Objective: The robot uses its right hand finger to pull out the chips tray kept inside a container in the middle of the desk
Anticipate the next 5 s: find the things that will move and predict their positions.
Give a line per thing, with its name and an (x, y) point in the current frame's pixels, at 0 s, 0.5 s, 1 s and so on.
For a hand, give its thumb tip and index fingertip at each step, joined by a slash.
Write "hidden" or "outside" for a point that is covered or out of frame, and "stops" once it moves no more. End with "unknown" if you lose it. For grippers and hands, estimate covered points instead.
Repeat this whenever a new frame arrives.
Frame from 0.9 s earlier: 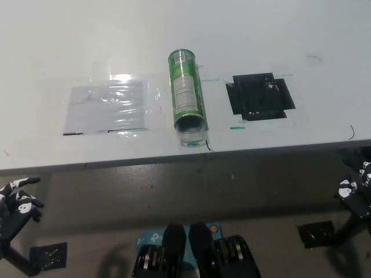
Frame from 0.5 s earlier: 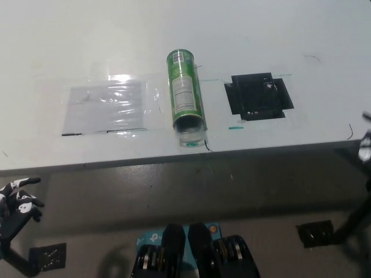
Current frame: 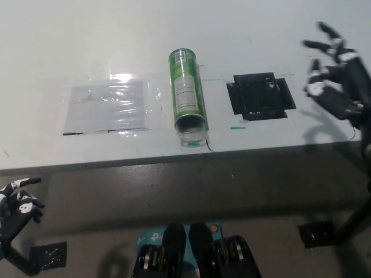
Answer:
clear plastic chips tray: (188, 107) (188, 107) (188, 107) (188, 107) (188, 107) (188, 108) (189, 111) (192, 128) (196, 148) (197, 216) hidden
left robot hand: (43, 214)/(41, 180) (42, 214)/(41, 180) (42, 213)/(42, 180) (41, 210)/(41, 176) (39, 207)/(38, 171) (38, 202)/(34, 165) (36, 198)/(33, 163) (34, 198)/(32, 163) (33, 198)/(31, 161) (33, 198)/(31, 161) (34, 201)/(32, 165)
right robot hand: (315, 60)/(303, 42) (254, 79)/(237, 49) (217, 93)/(196, 75) (209, 112)/(188, 102) (203, 126)/(184, 119) (204, 139)/(183, 129) (210, 151)/(188, 136) (216, 172)/(194, 158) (223, 195)/(201, 180) (231, 208)/(208, 186) (232, 173)/(209, 146)

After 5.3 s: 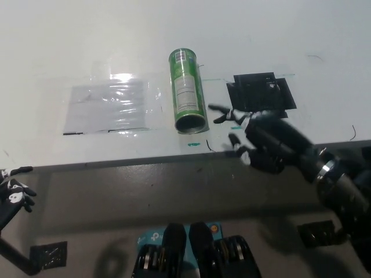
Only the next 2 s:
left robot hand: (34, 204)/(33, 169) (35, 208)/(33, 172) stops
right robot hand: (231, 135)/(209, 106) (271, 118)/(249, 69) (330, 114)/(315, 99) (341, 155)/(334, 136) (349, 169)/(338, 154)

